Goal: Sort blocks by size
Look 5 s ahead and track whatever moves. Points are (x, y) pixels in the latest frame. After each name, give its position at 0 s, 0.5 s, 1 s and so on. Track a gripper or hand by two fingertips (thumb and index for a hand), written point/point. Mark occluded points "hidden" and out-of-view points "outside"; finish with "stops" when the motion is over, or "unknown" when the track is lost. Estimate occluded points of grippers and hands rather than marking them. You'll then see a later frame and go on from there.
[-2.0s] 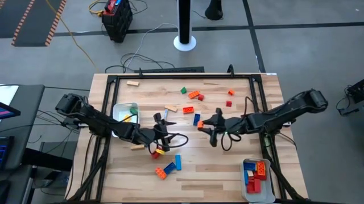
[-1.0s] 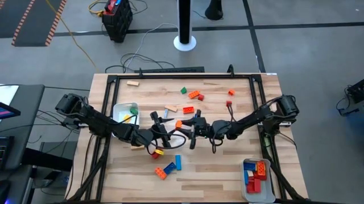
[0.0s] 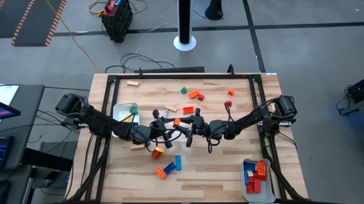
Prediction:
small orange block: (177, 122) (176, 119) (169, 119) (160, 120) hidden hidden hidden (133, 118) (133, 118) hidden (133, 117)
pale wooden block: (166, 114) (166, 114) (166, 114) (166, 114) (166, 114) (166, 114) (166, 114) hidden hidden (184, 126) (186, 131)
robot's left gripper: (178, 119)/(181, 125) (178, 117)/(180, 122) (174, 117)/(176, 123) (147, 116)/(150, 121) (128, 120)/(132, 124) (137, 120)/(141, 127) (162, 117)/(167, 123) (165, 115)/(168, 121) (166, 121)/(167, 122) (182, 126)/(182, 127) (186, 132)/(186, 134)
robot's right gripper: (174, 127)/(176, 120) (175, 127)/(178, 118) (186, 126)/(189, 116) (196, 133)/(199, 124) (196, 132)/(200, 123) (196, 129)/(200, 120) (194, 126)/(198, 118) (193, 129)/(197, 120) (198, 133)/(201, 124) (197, 139)/(199, 130) (191, 139)/(193, 128)

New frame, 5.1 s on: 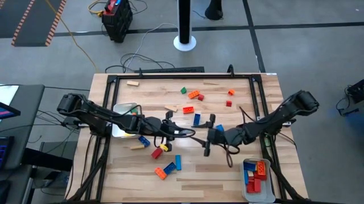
pale wooden block: (187, 133) (187, 133) (195, 138) hidden hidden hidden hidden (250, 184) stops
robot's left gripper: (186, 132)/(186, 134) (187, 133)/(187, 135) (184, 128)/(184, 135) (181, 128)/(182, 136) (180, 129)/(181, 137) (168, 127)/(168, 135) (164, 130)/(164, 139) (162, 131)/(163, 139) (156, 145)/(158, 152) (157, 143)/(160, 151) (156, 145)/(160, 155)
robot's right gripper: (190, 138)/(192, 127) (187, 135)/(189, 127) (190, 137)/(190, 133) (229, 163)/(229, 160) (254, 168)/(255, 165) (255, 168)/(256, 165) (255, 169)/(259, 163) (239, 147)/(243, 141) (202, 136)/(205, 130) (199, 138)/(202, 131) (199, 138)/(202, 131)

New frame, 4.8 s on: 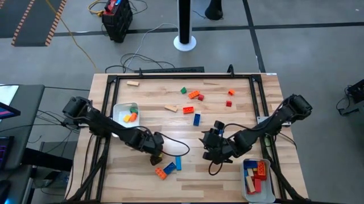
long red block: hidden hidden hidden (182, 141) (184, 144) (185, 145) (188, 146) (205, 151) (237, 163) (252, 170) (250, 169)
robot's left gripper: (156, 145)/(160, 155) (156, 146)/(158, 152) (166, 140)/(167, 145) (186, 139)/(185, 145) (187, 142)/(187, 148) (187, 142)/(187, 148) (187, 140)/(187, 147) (180, 135)/(180, 146) (173, 137)/(173, 148) stops
robot's right gripper: (199, 138)/(202, 131) (199, 138)/(202, 131) (207, 139)/(210, 132) (195, 141)/(197, 134) (183, 147)/(184, 136) (181, 149)/(182, 138) (180, 146)/(181, 139) (205, 154)/(205, 147) (251, 172)/(254, 167) (255, 176)/(262, 166) (244, 147)/(252, 138)

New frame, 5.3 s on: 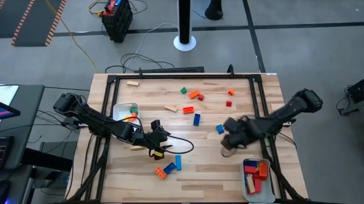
small blue block: (220, 129) hidden hidden hidden (215, 130) (197, 127) (182, 125) (177, 124) stops
robot's left gripper: (171, 135)/(172, 145) (167, 138)/(169, 149) (166, 140)/(167, 151) (164, 141)/(165, 152) (164, 138)/(166, 149) (173, 131)/(175, 142) (173, 122)/(177, 132) (175, 120)/(179, 130) (175, 118)/(180, 128) (176, 118)/(179, 122) (177, 119)/(179, 122)
robot's right gripper: (226, 135)/(233, 126) (218, 128)/(225, 120) (217, 130)/(224, 123) (220, 130)/(224, 126) (213, 133)/(215, 128) (192, 135)/(193, 129) (180, 126)/(182, 120) (174, 128)/(176, 121) (173, 126)/(176, 119) (173, 126)/(176, 119) (175, 128)/(178, 118)

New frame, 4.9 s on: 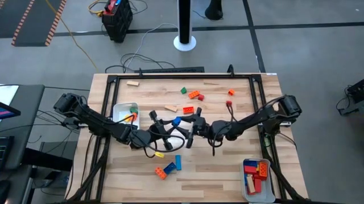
small blue block: (177, 121) hidden hidden hidden (135, 124) stops
tan wooden block: (138, 147) (138, 147) (138, 147) (138, 147) hidden hidden hidden hidden hidden hidden (192, 138)
dark blue studded brick: hidden hidden (144, 141) (144, 141) hidden hidden (148, 135) hidden hidden hidden hidden
robot's left gripper: (177, 119)/(179, 123) (171, 121)/(172, 124) (133, 118)/(135, 120) (127, 121)/(131, 126) (148, 150)/(148, 157) (139, 148)/(140, 155) (141, 143)/(141, 150) (143, 147)/(143, 150) (151, 143)/(151, 144) (184, 139)/(184, 141) (194, 137)/(194, 139)
robot's right gripper: (174, 128)/(177, 119) (185, 128)/(188, 118) (196, 135)/(201, 126) (196, 137)/(200, 128) (196, 138)/(200, 129) (196, 137)/(200, 128) (196, 137)/(200, 128) (196, 138)/(199, 129) (197, 138)/(201, 128) (195, 140)/(198, 131) (190, 143)/(191, 133)

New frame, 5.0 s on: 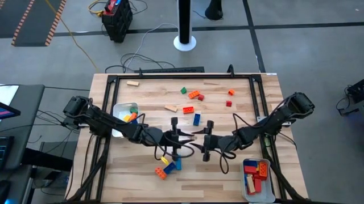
tan wooden block: (192, 138) (193, 138) (202, 143) hidden (251, 179) stops
long orange studded brick: (161, 173) (161, 173) (161, 173) (161, 173) (161, 173) (161, 173) (161, 173) (161, 173) (161, 173) (163, 168) (167, 160)
teal basket: hidden hidden hidden hidden (291, 49) (321, 107) hidden hidden hidden hidden hidden
human hand: outside outside outside outside (287, 33)/(281, 34) (314, 86)/(307, 87) outside outside outside outside outside
robot's left gripper: (194, 137)/(194, 139) (194, 137)/(194, 140) (182, 135)/(182, 143) (176, 137)/(175, 145) (171, 151)/(170, 158) (168, 161)/(168, 169) (162, 172)/(159, 180) (161, 168)/(157, 179) (162, 169)/(157, 177) (159, 167)/(157, 172) (173, 153)/(172, 158)
robot's right gripper: (190, 143)/(191, 133) (189, 139)/(189, 136) (217, 159)/(217, 155) (252, 175)/(255, 170) (236, 158)/(239, 151) (205, 139)/(208, 132) (207, 142)/(209, 135) (207, 142)/(209, 135) (207, 143)/(210, 136) (210, 144)/(213, 137) (199, 158)/(199, 148)

